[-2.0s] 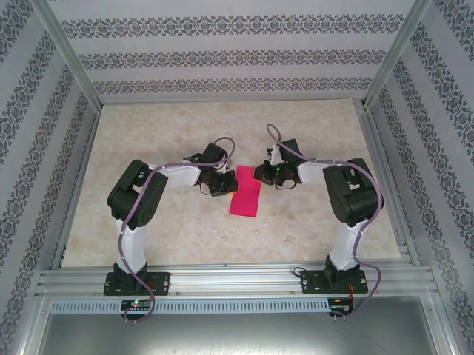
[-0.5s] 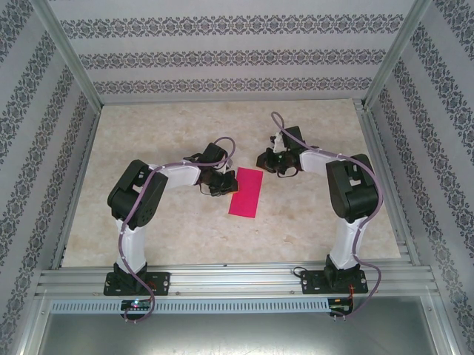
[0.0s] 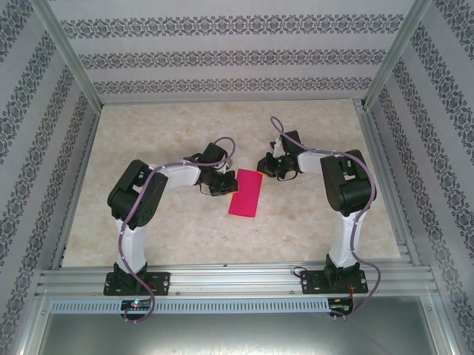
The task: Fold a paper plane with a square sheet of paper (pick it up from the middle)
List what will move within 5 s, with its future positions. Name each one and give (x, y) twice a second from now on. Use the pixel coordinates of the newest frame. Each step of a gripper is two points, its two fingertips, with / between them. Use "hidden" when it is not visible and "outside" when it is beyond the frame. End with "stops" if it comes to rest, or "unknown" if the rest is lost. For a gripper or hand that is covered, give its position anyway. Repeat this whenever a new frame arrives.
robot's left gripper: (237, 192)/(237, 191) (237, 192)/(237, 191) (237, 192)/(237, 191) (237, 192)/(237, 191) (237, 192)/(237, 191) (236, 192)/(237, 192) (236, 192)/(237, 192) (236, 192)/(237, 192) (236, 193)/(237, 192) (225, 187)/(232, 185) (231, 192)/(240, 187)
robot's right gripper: (257, 170)/(258, 171) (256, 163)/(257, 164) (257, 172)/(258, 172) (254, 171)/(255, 172) (256, 181)/(257, 181) (250, 197)/(252, 198) (252, 204)/(254, 205) (248, 210)/(250, 211) (251, 215)/(253, 215) (257, 194)/(265, 196) (258, 195)/(270, 200)

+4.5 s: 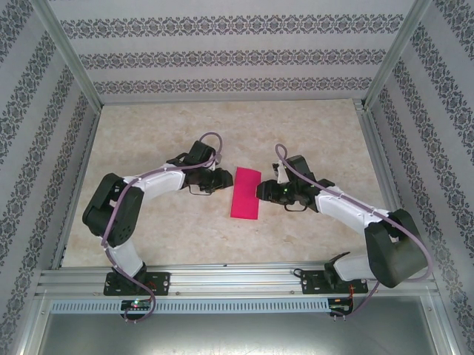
red folded paper: (246, 194) (246, 193) (247, 193) (241, 187) (232, 183) (231, 195) stops
robot's left gripper: (225, 187)/(232, 184) (232, 192)/(240, 187) (240, 188)/(242, 187) (236, 175)/(237, 175) (235, 176)/(235, 176) (229, 189)/(233, 188) (230, 188)/(230, 188) (230, 188)/(230, 188) (230, 188)/(230, 188) (221, 185)/(231, 182) (208, 194)/(212, 192)
robot's right gripper: (257, 194)/(266, 196) (258, 195)/(270, 200) (259, 196)/(271, 201) (262, 186)/(281, 194) (276, 185)/(295, 194) (238, 201)/(257, 198) (216, 217)/(236, 207) (216, 213)/(230, 206) (223, 209)/(227, 207) (226, 208)/(226, 208) (228, 205)/(228, 205)

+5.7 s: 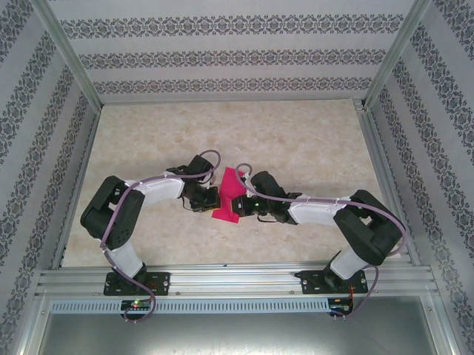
robot's left gripper: (217, 208)/(219, 208) (217, 209)/(219, 209) (217, 209)/(219, 209) (217, 209)/(219, 209) (217, 209)/(219, 209) (217, 209)/(219, 209) (217, 209)/(219, 209) (217, 209)/(219, 209) (216, 208)/(219, 208) (222, 195)/(223, 195) (230, 194)/(230, 194)

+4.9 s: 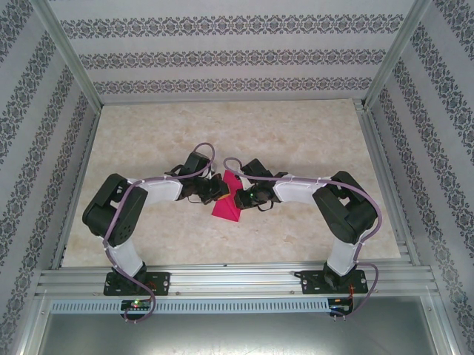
robot's right gripper: (238, 203)/(239, 203) (237, 203)/(239, 203) (236, 197)/(245, 196) (227, 205)/(228, 205) (226, 209)/(227, 209) (227, 211)/(229, 211) (228, 213)/(230, 213) (229, 215)/(231, 215) (233, 219)/(236, 220) (238, 220)/(240, 220) (228, 211)/(230, 212)

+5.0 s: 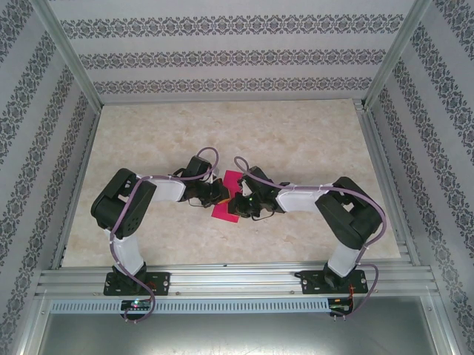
robot's left gripper: (229, 198)/(229, 198) (229, 198)/(229, 198) (229, 198)/(230, 198) (229, 198)/(230, 198) (229, 199)/(230, 198) (228, 199)/(228, 199) (222, 195)/(223, 194) (216, 187)/(216, 186) (217, 179)/(218, 178) (228, 192)/(229, 192) (229, 195)/(230, 194)
robot's right gripper: (228, 212)/(230, 212) (232, 218)/(234, 219) (236, 220)/(238, 221) (230, 214)/(231, 214) stops

